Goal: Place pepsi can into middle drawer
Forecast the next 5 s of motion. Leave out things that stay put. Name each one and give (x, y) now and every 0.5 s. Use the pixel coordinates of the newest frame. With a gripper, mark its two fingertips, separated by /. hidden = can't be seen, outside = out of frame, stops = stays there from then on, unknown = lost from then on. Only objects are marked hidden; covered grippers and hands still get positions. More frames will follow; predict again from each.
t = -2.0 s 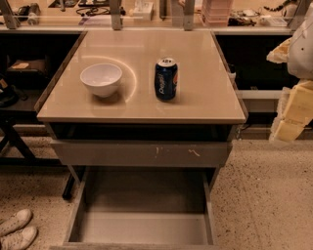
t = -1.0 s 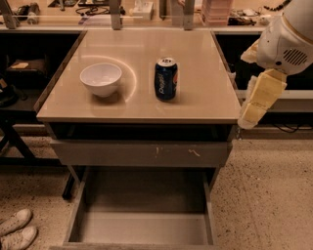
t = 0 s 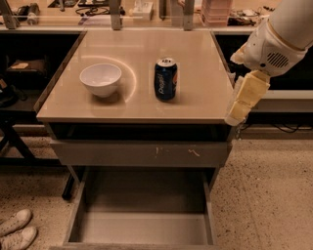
blue Pepsi can: (166, 80) (166, 80) (166, 80) (166, 80) (166, 80) (166, 80) (166, 80) (166, 80) (168, 81) (171, 82) (181, 89)
robot gripper: (230, 123)/(231, 59) (210, 107)/(222, 56) (197, 92)/(213, 54) (187, 93)/(204, 57) (171, 96)/(187, 60) (162, 96)/(176, 61) (156, 90)/(167, 59) (154, 84)/(164, 64) (156, 82)/(164, 67) (159, 82)/(167, 68) (169, 89)/(177, 75)

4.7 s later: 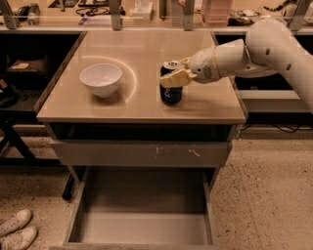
blue Pepsi can: (172, 83) (186, 93) (195, 103) (202, 113) (199, 132) (189, 155) (183, 163) (178, 167) (168, 173) (162, 179) (159, 182)
robot gripper: (160, 82)/(168, 69) (174, 93)/(182, 78) (182, 103)/(191, 86) (189, 113)/(199, 95) (185, 132)/(195, 114) (176, 154)/(186, 138) (170, 163)/(180, 147) (165, 166)/(175, 151) (156, 172)/(167, 159) (151, 178)/(162, 165) (148, 180)/(160, 168)

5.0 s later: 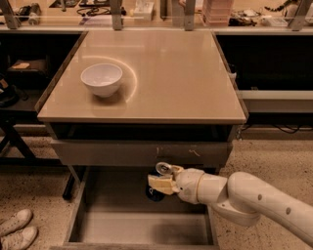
blue Pepsi can: (159, 182) (158, 185) (157, 189) (155, 191) (148, 197) (147, 199) (145, 202) (145, 202) (147, 200) stops
robot gripper: (148, 180)/(160, 168) (147, 183)/(160, 172) (146, 186)/(160, 175) (144, 188)/(158, 177) (137, 194)/(151, 183) (136, 196)/(151, 186) (135, 198)/(151, 188) (135, 198)/(151, 189) (136, 197)/(152, 187) (137, 197)/(154, 187) (137, 197)/(155, 188)

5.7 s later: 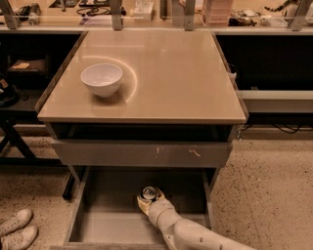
robot gripper: (137, 198)/(156, 188) (135, 199)/(155, 189) (133, 200)/(155, 190) (127, 206)/(165, 188) (124, 209)/(169, 187) (123, 216)/(172, 190) (122, 228)/(178, 196) (138, 222)/(197, 197) (155, 216)/(216, 198) (181, 213)/(249, 206) (227, 217)/(311, 228)

